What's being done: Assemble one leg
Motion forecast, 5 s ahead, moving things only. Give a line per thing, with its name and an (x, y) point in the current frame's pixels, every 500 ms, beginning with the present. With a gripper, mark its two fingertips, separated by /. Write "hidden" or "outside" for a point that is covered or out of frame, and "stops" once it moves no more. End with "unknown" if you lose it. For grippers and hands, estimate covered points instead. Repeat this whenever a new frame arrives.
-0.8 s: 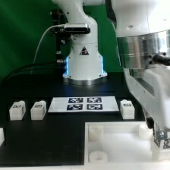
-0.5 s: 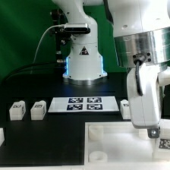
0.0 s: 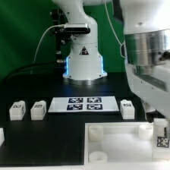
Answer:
gripper: (154, 123)/(168, 137) (145, 125)/outside (146, 129)/outside (155, 130)/outside (158, 126)/(161, 135) (159, 126)/(158, 136) (155, 123)/outside (148, 127)/outside (146, 132)/outside (156, 132)/outside (164, 132)/(168, 140)

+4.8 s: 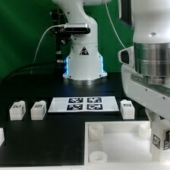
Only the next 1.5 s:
white table leg with tags: (161, 141) (160, 141) (158, 141) (156, 141)
gripper: (160, 132)/outside (166, 132)/(165, 140) (164, 132)/(163, 140) (163, 121)/(161, 136)

